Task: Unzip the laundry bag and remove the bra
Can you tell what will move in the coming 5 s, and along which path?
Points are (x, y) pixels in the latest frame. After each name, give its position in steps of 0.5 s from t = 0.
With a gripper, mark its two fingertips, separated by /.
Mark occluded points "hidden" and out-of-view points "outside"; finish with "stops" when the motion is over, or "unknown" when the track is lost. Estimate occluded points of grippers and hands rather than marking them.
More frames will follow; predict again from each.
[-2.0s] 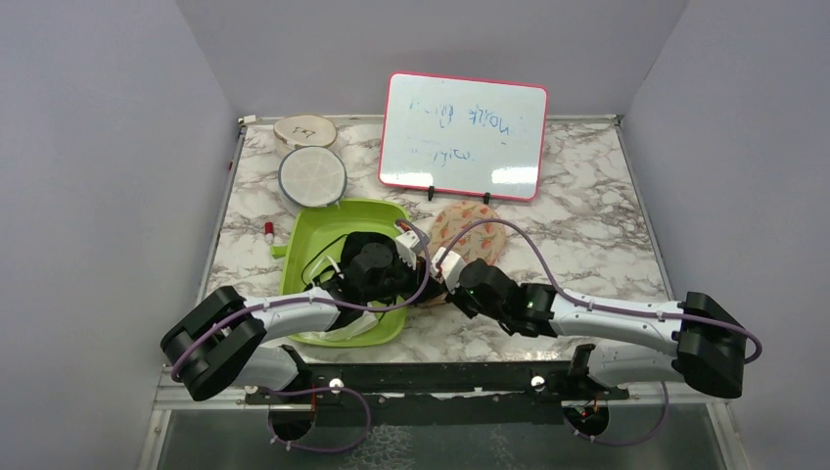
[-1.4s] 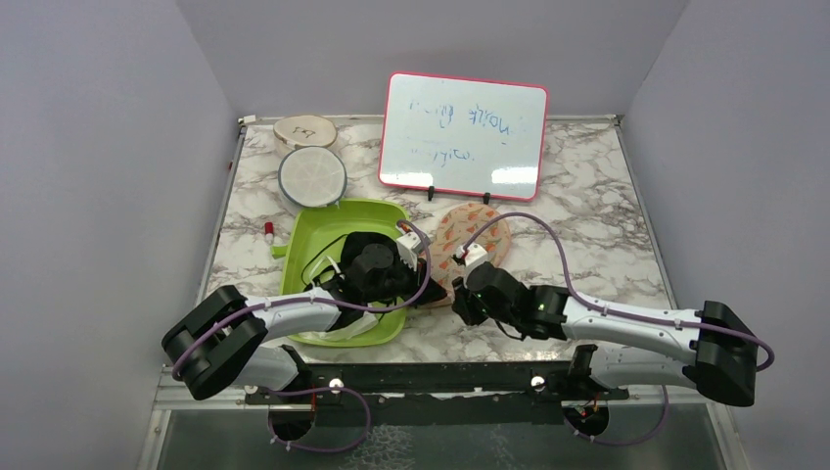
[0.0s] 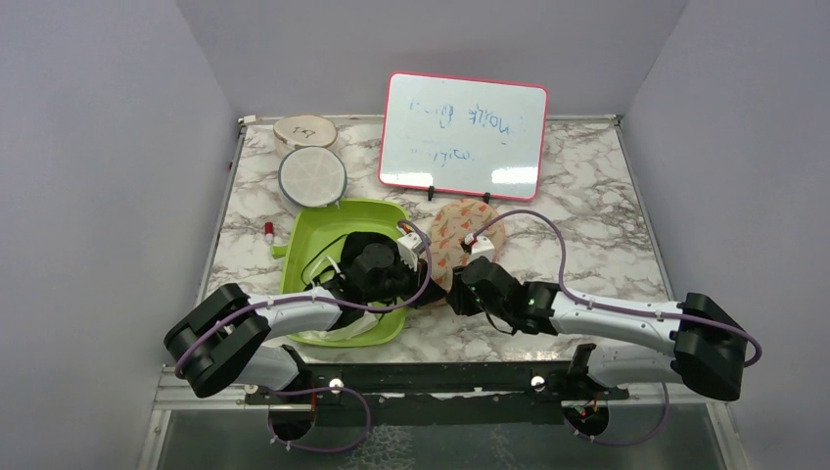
robot's left gripper: (445, 291)/(446, 292) (445, 291)/(446, 292) (445, 290)/(446, 292) (445, 291)/(446, 292) (445, 291)/(447, 292) (448, 287)/(452, 291) (469, 272)/(483, 285) (459, 274)/(465, 279) (452, 279)/(454, 281) (459, 271)/(477, 287) (468, 280)/(480, 291)
robot's right gripper: (448, 295)/(456, 293) (448, 295)/(455, 293) (456, 295)/(458, 295) (473, 293)/(475, 293) (484, 266)/(486, 265) (480, 258)/(481, 257) (476, 255)/(477, 254) (475, 257)/(477, 256) (476, 272)/(486, 268) (499, 210)/(521, 203) (531, 207)/(554, 203)

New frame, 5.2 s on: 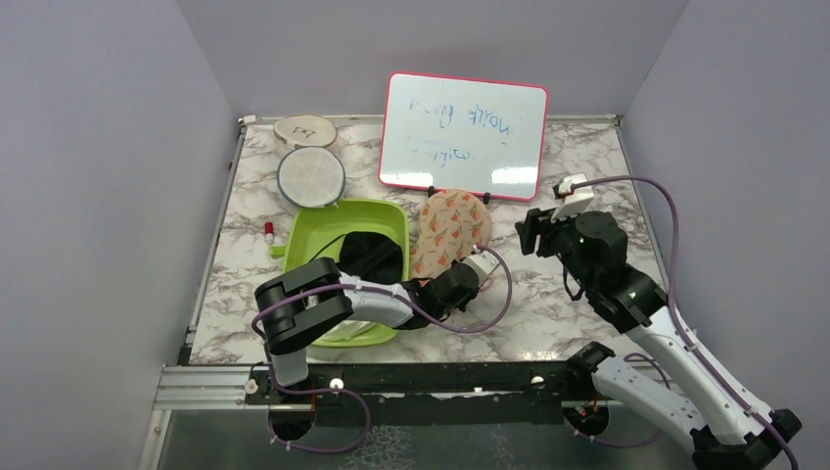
green plastic bin: (344, 271) (333, 274) stops
robot's left gripper: (467, 280)/(471, 284) (446, 282)/(449, 284) (442, 288)/(445, 290) (445, 290)/(448, 292) (446, 290)/(448, 293) (446, 291)/(449, 293) (446, 291)/(449, 293) (447, 294)/(449, 296) stops
robot's right gripper: (518, 222)/(545, 216) (473, 267)/(489, 257) (465, 278)/(470, 273) (460, 281)/(465, 277) (456, 283)/(459, 280) (458, 281)/(459, 280) (461, 279)/(461, 279) (465, 271)/(466, 272) (471, 259)/(472, 260) (469, 275)/(474, 274) (462, 283)/(464, 283)

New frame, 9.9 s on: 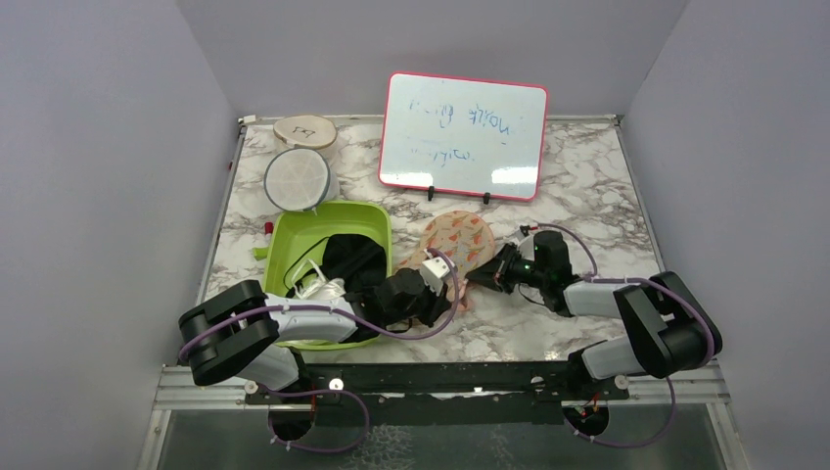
robot's left gripper: (450, 303)/(452, 305) (445, 306)/(447, 309) (448, 289)/(464, 306) (444, 286)/(458, 301) (449, 288)/(451, 290) stops
robot's right gripper: (467, 274)/(468, 275) (476, 265)/(477, 266) (477, 271)/(481, 270) (476, 282)/(485, 281) (470, 288)/(479, 284) (467, 290)/(471, 278) (460, 293)/(461, 286) (451, 298)/(453, 295) (451, 290)/(452, 284) (451, 285)/(451, 280) (451, 283)/(451, 282)

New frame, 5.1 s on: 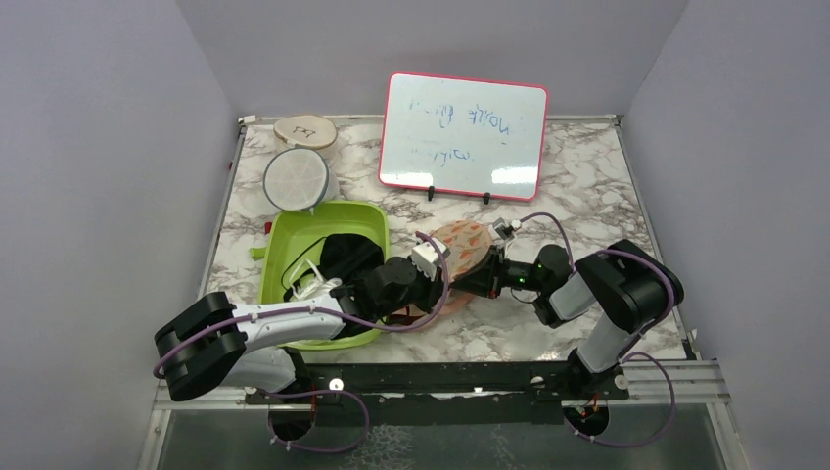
peach patterned laundry bag: (442, 273) (442, 273) (440, 273) (438, 274) (437, 275) (438, 277) (438, 278) (440, 278) (439, 280) (436, 285) (436, 291)
robot's left gripper: (448, 285)/(450, 287) (448, 285)/(450, 286) (446, 283)/(448, 285) (442, 284)/(444, 285) (442, 286)/(444, 288) (443, 290)/(445, 292) (443, 280)/(453, 291) (451, 252)/(474, 271) (458, 250)/(469, 259) (462, 255)/(464, 257) (465, 264)/(467, 266)
robot's right gripper: (451, 283)/(451, 282) (452, 281)/(452, 280) (454, 269)/(455, 268) (460, 274)/(461, 273) (474, 255)/(476, 255) (484, 243)/(486, 242) stops

